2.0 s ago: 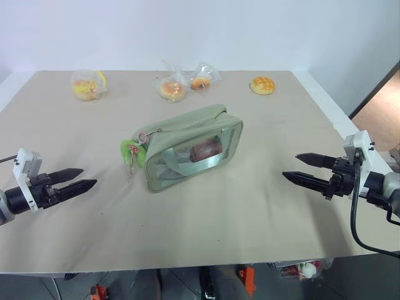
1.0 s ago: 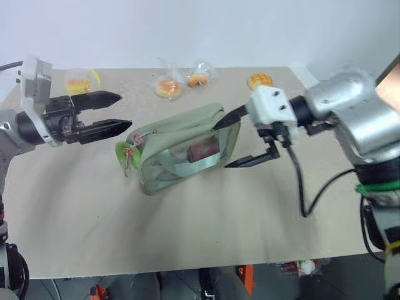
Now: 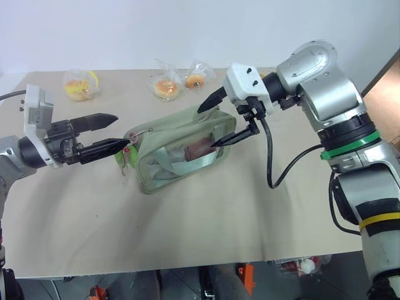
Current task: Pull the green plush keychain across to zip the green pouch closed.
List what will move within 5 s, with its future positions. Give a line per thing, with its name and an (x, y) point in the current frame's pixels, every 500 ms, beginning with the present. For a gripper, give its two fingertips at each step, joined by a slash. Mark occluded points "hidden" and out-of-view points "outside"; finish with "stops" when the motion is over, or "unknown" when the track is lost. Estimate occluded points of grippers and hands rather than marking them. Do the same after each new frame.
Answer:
green pouch with clear window: (181, 147) (178, 147) (183, 147) (193, 143) (178, 141) (168, 138) (166, 143) (161, 149) stops
green plush donut keychain: (126, 156) (125, 154) (126, 146) (137, 141) (121, 134) (106, 120) (107, 125) (103, 134) stops
left gripper: (118, 118)/(131, 141) (112, 124)/(124, 146) (112, 136)/(126, 155) (114, 139)/(128, 156) (112, 139)/(127, 155) (106, 139)/(124, 155) (99, 139)/(116, 155) (81, 144)/(98, 161) (86, 116)/(99, 142) (96, 124)/(109, 149) (87, 133)/(100, 154)
right gripper: (198, 112)/(210, 147) (196, 126)/(199, 143) (207, 128)/(203, 139) (216, 129)/(212, 140) (195, 116)/(191, 128) (189, 112)/(184, 126) (185, 118)/(181, 135) (173, 121)/(173, 142) (202, 103)/(211, 135) (231, 129)/(227, 153) (217, 131)/(212, 155)

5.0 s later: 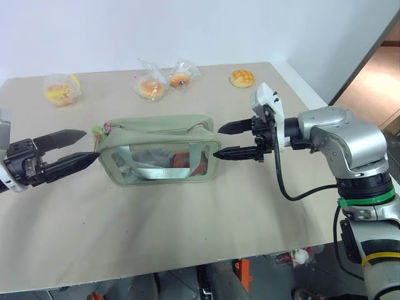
green plush donut keychain: (101, 136) (101, 134) (101, 134) (102, 133) (103, 130) (103, 125) (118, 109) (145, 99) (158, 106) (179, 119) (187, 120)
left gripper: (87, 133)/(100, 154) (82, 139)/(97, 154) (83, 141)/(98, 149) (91, 139)/(102, 143) (100, 132)/(105, 136) (101, 125)/(103, 128) (117, 102)/(119, 107) (148, 89)/(149, 95) (161, 97)/(161, 102) (184, 110)/(182, 114) (193, 110)/(191, 114)
right gripper: (217, 131)/(212, 155) (212, 132)/(208, 142) (214, 136)/(209, 144) (214, 138)/(209, 145) stops

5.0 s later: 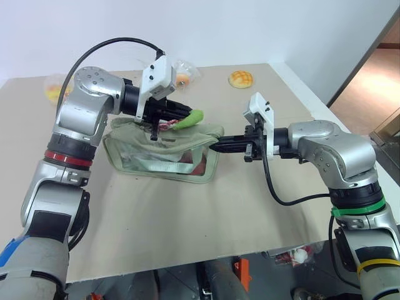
green plush donut keychain: (187, 120) (164, 106) (162, 114) (159, 121) (158, 124) (158, 124) (159, 124) (160, 123) (159, 121) stops
left gripper: (193, 110)/(191, 114) (166, 95)/(165, 101) (151, 91)/(154, 106) (137, 86)/(144, 111) (103, 95)/(114, 120) (91, 129)/(103, 149) (105, 138)/(113, 151) (112, 138)/(114, 142) (112, 136)/(115, 140) stops
right gripper: (214, 140)/(209, 147) (212, 140)/(208, 147) (212, 139)/(206, 147) (211, 139)/(205, 146) (210, 139)/(205, 146) (210, 139)/(204, 147) (210, 139)/(205, 147) (211, 139)/(206, 147) (222, 109)/(221, 129) (184, 83)/(176, 99) (168, 105)/(161, 122)

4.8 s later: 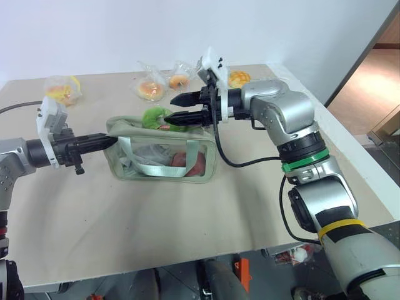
green plush donut keychain: (162, 120) (162, 121) (162, 120) (163, 122) (164, 123) (163, 124) (162, 124) (162, 123) (160, 122) (164, 113) (184, 105)
right gripper: (169, 103)/(163, 119) (165, 108)/(158, 126) (164, 104)/(160, 116) (165, 103)/(161, 114) (166, 101)/(163, 115) (165, 109)/(161, 127) (164, 105)/(161, 121) (164, 106)/(160, 122) (164, 111)/(160, 121) (170, 102)/(166, 108) (193, 94)/(189, 101)

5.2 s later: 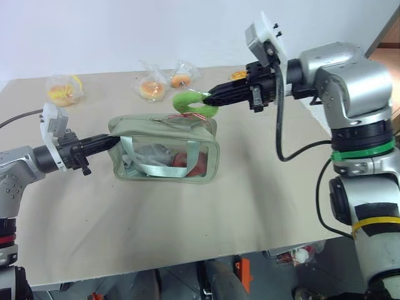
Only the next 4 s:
green pouch with clear window: (164, 149) (165, 148) (164, 152) (165, 152) (164, 150) (164, 152) (164, 153) (161, 154) (157, 155)
green plush donut keychain: (195, 104) (251, 121) (243, 159) (247, 151) (255, 134) (246, 159) (240, 175) (245, 170) (230, 162)
left gripper: (118, 136)/(121, 139) (118, 136)/(121, 139) (117, 138)/(120, 141) (117, 139)/(120, 142) (116, 140)/(119, 143) (117, 140)/(120, 143) (116, 141)/(119, 144) (113, 146)/(116, 149) (101, 151)/(113, 158)
right gripper: (207, 93)/(202, 101) (262, 114)/(261, 119) (249, 156)/(250, 161) (253, 149)/(252, 154) (261, 131)/(260, 137) (251, 156)/(251, 160) (244, 172)/(245, 176) (253, 170)/(253, 176) (251, 148)/(248, 166)

